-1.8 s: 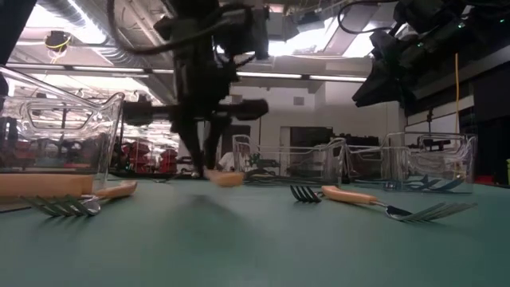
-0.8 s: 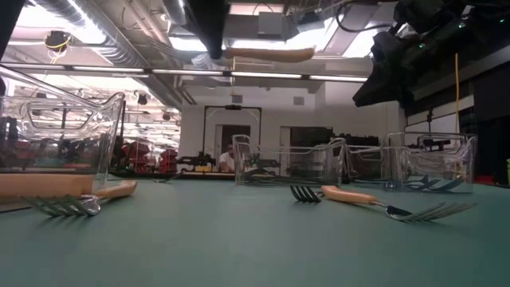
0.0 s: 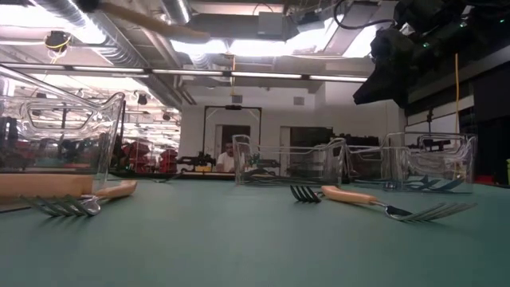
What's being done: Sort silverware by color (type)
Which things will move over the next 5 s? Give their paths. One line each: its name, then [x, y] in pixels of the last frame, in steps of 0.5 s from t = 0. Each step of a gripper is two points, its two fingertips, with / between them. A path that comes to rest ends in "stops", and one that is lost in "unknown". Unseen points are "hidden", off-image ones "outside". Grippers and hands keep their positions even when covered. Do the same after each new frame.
fork with wooden handle: [124, 14] [88, 65] [53, 115] [31, 153] [29, 172] [28, 184] stops
robot's left gripper: [92, 10]/[93, 9] outside outside outside outside outside outside outside outside outside outside
robot's right gripper: [354, 98]/[355, 101] [351, 93]/[351, 96] [340, 67]/[340, 71] [340, 66]/[340, 70] [344, 56]/[342, 63] outside/[350, 21] outside [374, 5]/[338, 14] [371, 109]/[328, 102] [381, 189]/[335, 176] [403, 215]/[355, 204]

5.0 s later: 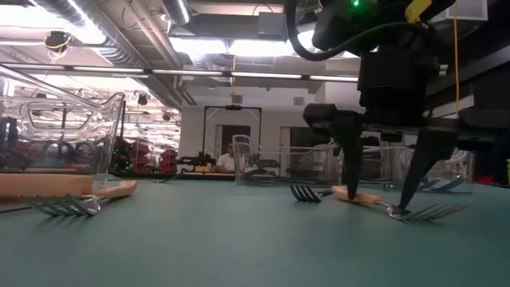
fork with wooden handle: [395, 204] [400, 205] [394, 206] [377, 204] [318, 142] [259, 79] [226, 33] [218, 10] [222, 6] [227, 5] [232, 3]
robot's right gripper: [403, 215]/[355, 204] [410, 218]/[367, 210] [401, 216]/[381, 213] [397, 215]/[393, 214] [358, 178]/[354, 178] [272, 98]/[269, 97] [227, 40]/[225, 39] [207, 3]/[206, 1] outside outside outside

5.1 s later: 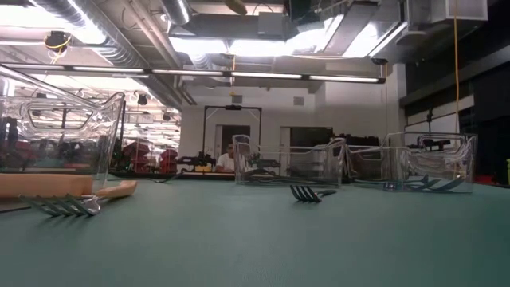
fork with wooden handle: [233, 3] hidden hidden hidden [18, 148] [18, 150] [18, 154] [18, 155] [18, 155] [14, 157] [16, 161]
robot's right gripper: outside outside outside [221, 26]/[212, 12] [226, 32]/[216, 19] [226, 34]/[216, 20] [226, 34]/[216, 20] [226, 34]/[216, 20] [226, 34]/[216, 20] [228, 37]/[218, 23] [229, 38]/[218, 24]

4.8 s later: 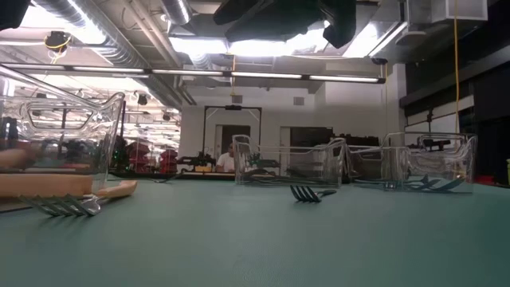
fork with wooden handle: [10, 158] [25, 165] [38, 171] stops
black metal fork: [312, 194] [312, 194] [312, 194] [312, 194] [312, 194] [314, 194] [319, 195] [321, 195] [293, 177] [283, 130] [287, 120]
robot's left gripper: outside outside outside outside [160, 23]/[162, 15] [168, 24]/[171, 16] [172, 21]/[175, 12] [173, 21]/[176, 12] [183, 21]/[187, 14] stops
robot's right gripper: [229, 37]/[218, 23] [238, 48]/[228, 33] [283, 111]/[269, 103] [318, 143]/[300, 139] [329, 179]/[310, 172] [327, 203]/[307, 196] [324, 210]/[317, 207] [320, 209]/[320, 208] [296, 181]/[296, 181] [278, 134]/[278, 134] [282, 121]/[282, 121]

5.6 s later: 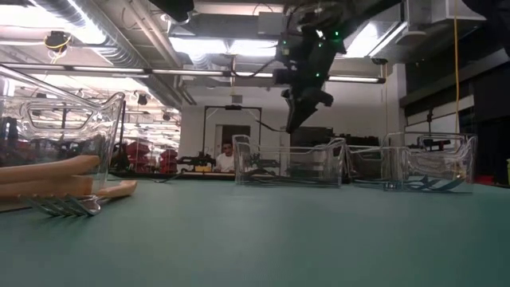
black metal fork: [293, 131] [286, 147] [281, 166] [281, 169] [280, 169] [282, 171] [285, 176] stops
robot's left gripper: [185, 20]/[189, 12] [186, 19]/[190, 11] [188, 18]/[192, 10] [188, 18]/[193, 11] [188, 18]/[193, 11] [192, 22]/[196, 15] [189, 53]/[192, 49] [195, 90]/[196, 89] [193, 114]/[193, 113] [163, 156]/[164, 155] [153, 164]/[154, 165]
robot's right gripper: [289, 130]/[289, 130] [273, 132]/[273, 132] [270, 161]/[270, 161] [270, 167]/[270, 167] [270, 167]/[270, 167] [270, 167]/[270, 167] [271, 168]/[270, 167] [271, 169]/[270, 167] [277, 140]/[277, 139] [278, 118]/[277, 117] [266, 111]/[264, 110]

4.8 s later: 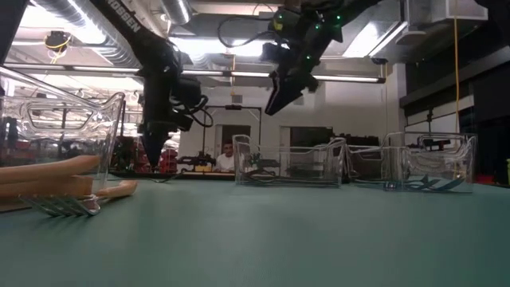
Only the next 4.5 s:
robot's left gripper: [155, 165]/[156, 165] [153, 164]/[154, 165] [155, 165]/[155, 165] [150, 169]/[150, 170] [146, 169]/[144, 170] [145, 169]/[143, 170] [148, 164]/[146, 164] [153, 157]/[151, 157] [142, 166]/[141, 166] [152, 177]/[151, 178]

